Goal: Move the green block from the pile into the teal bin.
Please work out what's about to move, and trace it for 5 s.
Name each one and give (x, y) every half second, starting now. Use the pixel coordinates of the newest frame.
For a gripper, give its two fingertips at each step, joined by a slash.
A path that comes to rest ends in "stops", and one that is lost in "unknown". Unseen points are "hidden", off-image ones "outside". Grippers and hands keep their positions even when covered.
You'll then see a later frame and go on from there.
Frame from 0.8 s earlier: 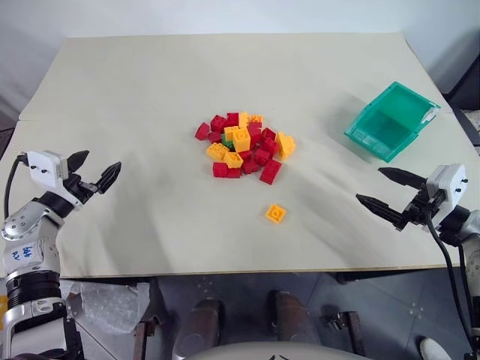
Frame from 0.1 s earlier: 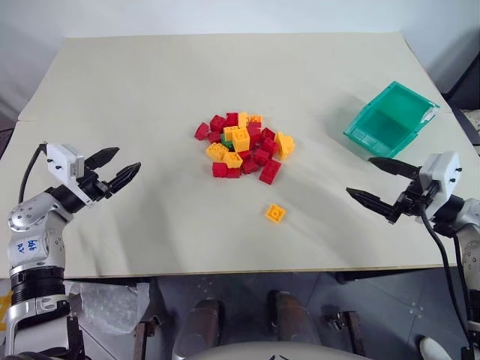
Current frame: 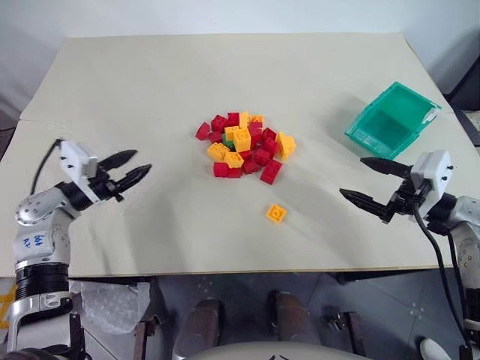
green block: (228, 141) (233, 140) (234, 139) (233, 138) (233, 139) (233, 139) (235, 139) (235, 138) (233, 137) (227, 113) (297, 171)
long yellow block: (217, 152) (222, 151) (224, 151) (228, 155) (232, 161) (232, 161) (235, 161) (240, 161) (242, 161) (245, 160) hidden
square yellow block: (233, 160) (238, 159) (241, 159) (247, 162) (251, 168) (251, 168) (253, 168) (255, 170) (256, 172) (257, 172) hidden
small yellow block: (231, 133) (236, 133) (227, 126) (215, 121) (212, 122) (211, 122) (213, 122) hidden hidden (213, 119) (212, 120)
tall yellow block: (241, 139) (246, 139) (244, 128) (239, 117) stops
small red block: (234, 171) (238, 170) (238, 170) (240, 174) (244, 181) (244, 181) (246, 181) stops
long red block: (271, 172) (275, 172) (275, 171) (276, 172) (278, 173) (277, 173) (280, 173) stops
left gripper: (137, 151)/(151, 165) (213, 154)/(218, 161) (233, 140)/(234, 144) (225, 133)/(226, 136) (212, 142)/(213, 144) (168, 137)/(183, 152) (188, 132)/(208, 153) (222, 128)/(238, 148) (229, 130)/(241, 145) (219, 106)/(235, 121) (295, 159)/(302, 181)
right gripper: (360, 160)/(339, 190) (340, 157)/(320, 186) (335, 156)/(314, 184) (336, 154)/(314, 181) (336, 150)/(315, 177) (337, 144)/(316, 172) (336, 143)/(316, 171) (344, 150)/(320, 177) (349, 151)/(324, 178) (351, 144)/(326, 171) (391, 149)/(361, 176)

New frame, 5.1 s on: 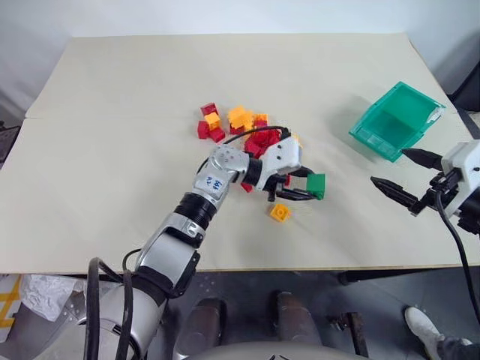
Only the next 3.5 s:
green block: (316, 186) (300, 192) (297, 191) (296, 191) (310, 182) hidden hidden hidden
long yellow block: hidden (242, 161) (238, 161) (236, 161) (236, 161) (236, 162) (233, 161) (232, 160)
small yellow block: (212, 121) (211, 121) (206, 121) (204, 121) (204, 121) (204, 121) (201, 120) (199, 119)
tall yellow block: (239, 117) (238, 117) (233, 118) (231, 117) (231, 117) (231, 117) (228, 116) (226, 115)
left gripper: (315, 173)/(319, 196) (283, 156)/(286, 191) (215, 149)/(222, 182) (198, 172)/(206, 207) (200, 164)/(210, 200) (228, 123)/(243, 155) (203, 128)/(221, 155) (167, 146)/(185, 173)
right gripper: (401, 151)/(371, 178) (398, 161)/(369, 189) (382, 171)/(361, 204) (305, 176)/(299, 204) (301, 174)/(296, 192) (368, 114)/(364, 125) (372, 107)/(352, 128) (353, 128)/(331, 157)

